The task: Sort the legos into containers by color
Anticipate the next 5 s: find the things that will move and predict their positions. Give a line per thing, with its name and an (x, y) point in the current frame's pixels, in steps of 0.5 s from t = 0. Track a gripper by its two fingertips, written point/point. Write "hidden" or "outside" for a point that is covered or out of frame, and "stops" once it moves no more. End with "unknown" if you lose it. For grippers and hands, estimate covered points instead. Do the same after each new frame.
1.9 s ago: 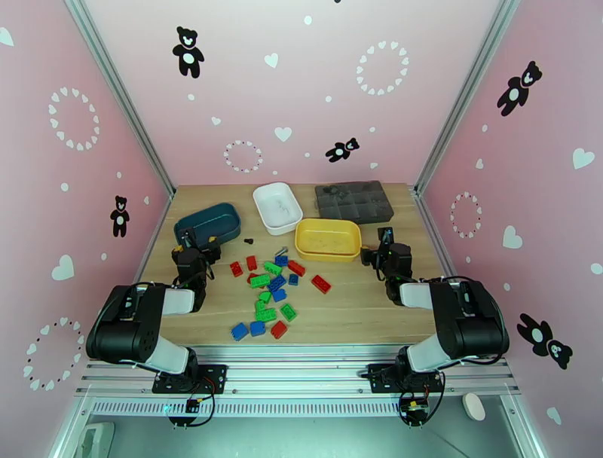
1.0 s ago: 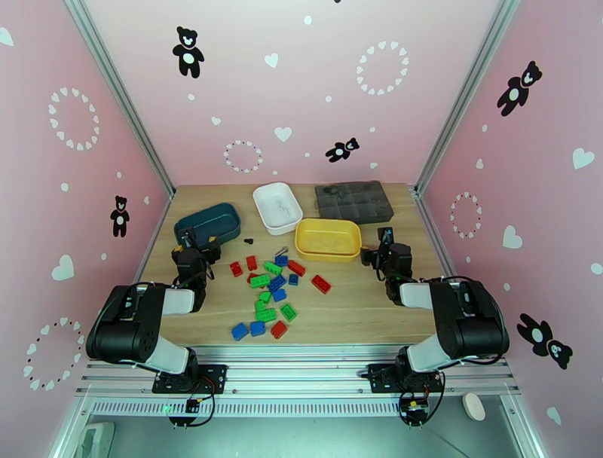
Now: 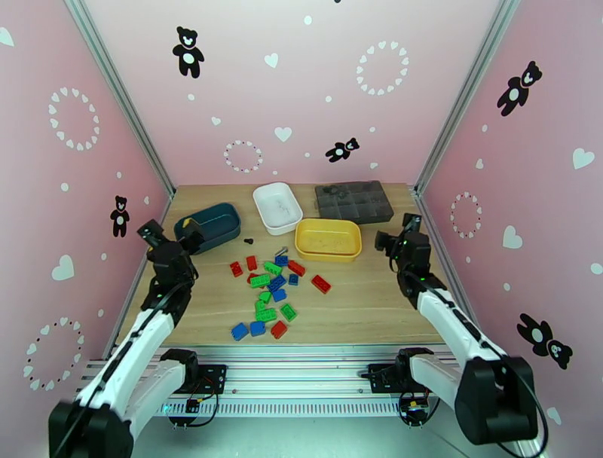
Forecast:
long red lego brick: (321, 284) (321, 284) (321, 284) (321, 284) (321, 284) (321, 284) (321, 284) hidden hidden (320, 241) (320, 241)
left gripper: (186, 224)/(200, 244) (215, 248)/(226, 264) (245, 271)/(253, 285) (256, 268)/(262, 281) (266, 265)/(272, 278) (277, 261)/(282, 274) (284, 255)/(287, 269) (281, 257)/(285, 270) (284, 256)/(287, 269) (294, 242)/(297, 255) (288, 245)/(291, 259)
right gripper: (378, 237)/(400, 242) (348, 261)/(362, 271) (318, 286)/(323, 301) (317, 279)/(323, 293) (317, 272)/(324, 286) (317, 266)/(324, 279) (314, 286)/(327, 278) (318, 287)/(325, 280) (318, 277)/(326, 270) (316, 251)/(328, 245) (312, 245)/(325, 238)

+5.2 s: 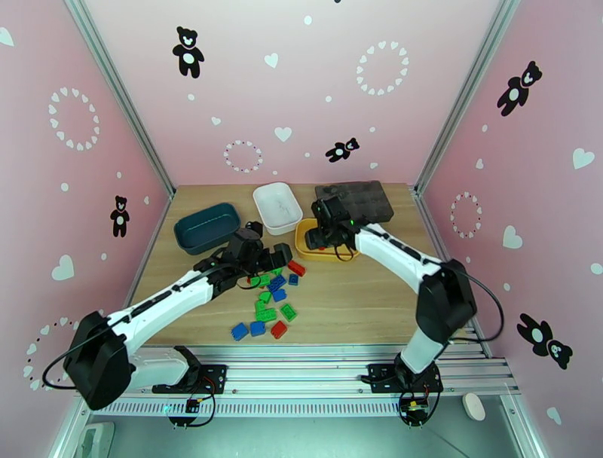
left gripper: (281, 251)/(284, 265) (257, 265)/(263, 278) (252, 270)/(258, 284) (245, 273)/(252, 286) (240, 273)/(249, 286) (248, 269)/(256, 282) (280, 250)/(285, 263) (295, 243)/(299, 257) (275, 249)/(280, 262) (245, 257)/(252, 271) (230, 263)/(238, 276)
right gripper: (310, 248)/(322, 240) (295, 306)/(292, 293) (283, 340)/(275, 328) (281, 342)/(270, 330) (283, 336)/(274, 326) (294, 306)/(286, 297) (315, 260)/(311, 250) (323, 245)/(320, 233) (304, 251)/(301, 236) (276, 261)/(271, 247) (261, 266)/(258, 253)

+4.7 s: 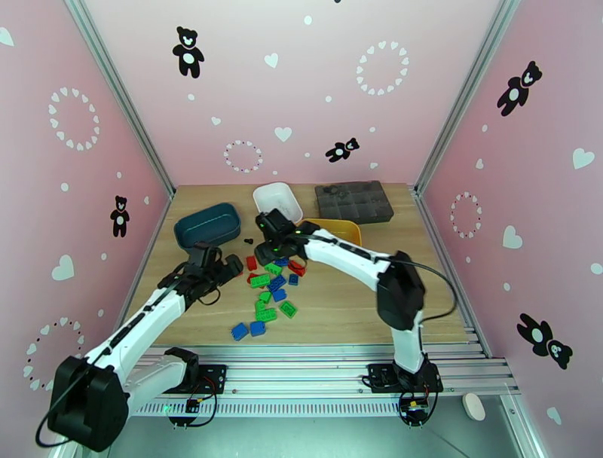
small red lego brick: (252, 263) hidden hidden hidden hidden hidden hidden (335, 250) (335, 250) hidden hidden
left gripper: (233, 261)/(240, 274) (228, 264)/(236, 277) (223, 267)/(232, 279) (230, 265)/(238, 278) (254, 256)/(261, 270) (279, 248)/(284, 262) (291, 244)/(295, 258) (284, 243)/(289, 257) (258, 247)/(266, 261) (237, 257)/(250, 267) (232, 264)/(245, 270)
right gripper: (265, 265)/(259, 252) (259, 266)/(257, 254) (252, 268)/(254, 256) (260, 266)/(263, 255) (288, 258)/(290, 248) (316, 251)/(317, 241) (327, 250)/(328, 237) (321, 249)/(321, 235) (305, 253)/(303, 239) (301, 263)/(298, 249) (296, 270)/(293, 255)

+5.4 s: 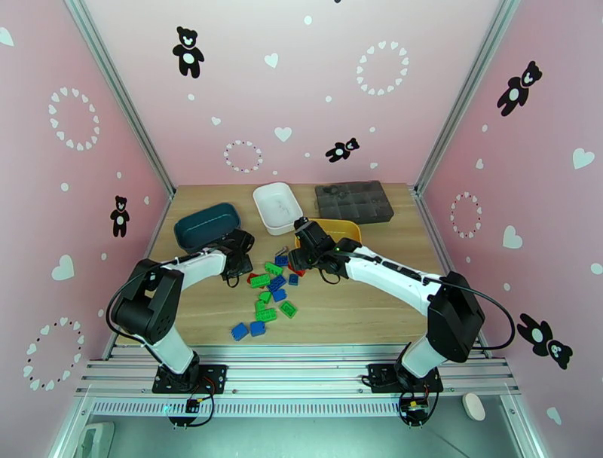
small red lego brick: hidden hidden (282, 248) (317, 239) (308, 243) (302, 245) stops
left gripper: (232, 268)/(241, 270) (239, 263)/(248, 268) (278, 244)/(282, 253) (310, 232)/(315, 244) (288, 235)/(292, 249) (271, 240)/(275, 255) (262, 250)/(267, 264) (253, 259)/(259, 273) stops
right gripper: (297, 270)/(294, 255) (298, 267)/(295, 253) (311, 261)/(309, 247) (327, 261)/(327, 247) (310, 268)/(308, 253) (299, 272)/(297, 258) (296, 274)/(297, 260) (292, 275)/(298, 262) (290, 276)/(296, 263) stops

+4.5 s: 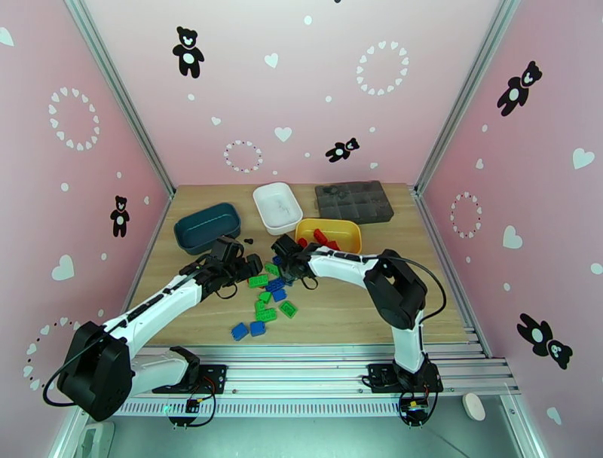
long green lego brick: (258, 281) (258, 281) (258, 281) (258, 281) (258, 281) (258, 281) (258, 281) (258, 281) (258, 281) (258, 282) (247, 295)
left gripper: (251, 263)/(256, 276) (251, 263)/(256, 276) (251, 263)/(256, 276) (251, 263)/(256, 276) (254, 260)/(260, 273) (271, 244)/(276, 258) (283, 238)/(287, 251) (270, 251)/(274, 264) (246, 270)/(251, 283) (253, 272)/(257, 283) (254, 272)/(258, 284)
right gripper: (287, 275)/(294, 263) (287, 274)/(293, 263) (286, 273)/(291, 263) (285, 272)/(291, 263) (287, 270)/(293, 261) (308, 260)/(314, 252) (327, 250)/(334, 242) (320, 253)/(326, 243) (300, 263)/(303, 250) stops

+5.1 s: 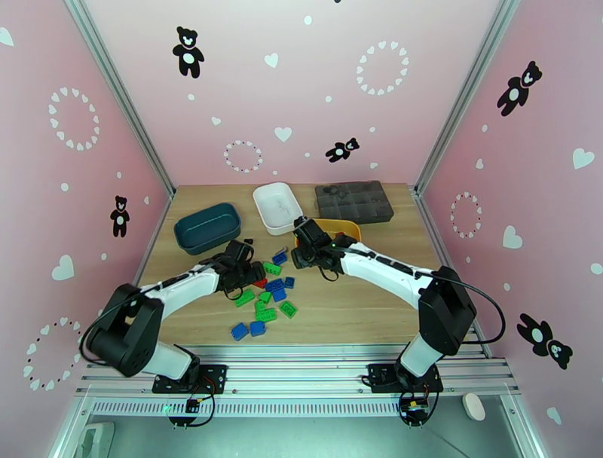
long green lego brick: (244, 298) (244, 298) hidden hidden hidden hidden (285, 221) stops
left gripper: (253, 271)/(258, 284) (243, 291)/(251, 303) (244, 291)/(250, 301) (249, 274)/(254, 284) (260, 242)/(265, 252) (276, 207)/(280, 218) (279, 213)/(282, 228) (276, 241)/(276, 255) (273, 268)/(271, 283) (277, 261)/(273, 275) (275, 263)/(270, 274)
right gripper: (298, 266)/(301, 253) (294, 270)/(297, 257) (295, 270)/(298, 257) (297, 268)/(298, 255) (300, 264)/(301, 251) (307, 262)/(308, 248) (311, 268)/(311, 254) (308, 277)/(307, 263) (305, 286)/(303, 272) (310, 286)/(308, 272) (311, 286)/(309, 271)

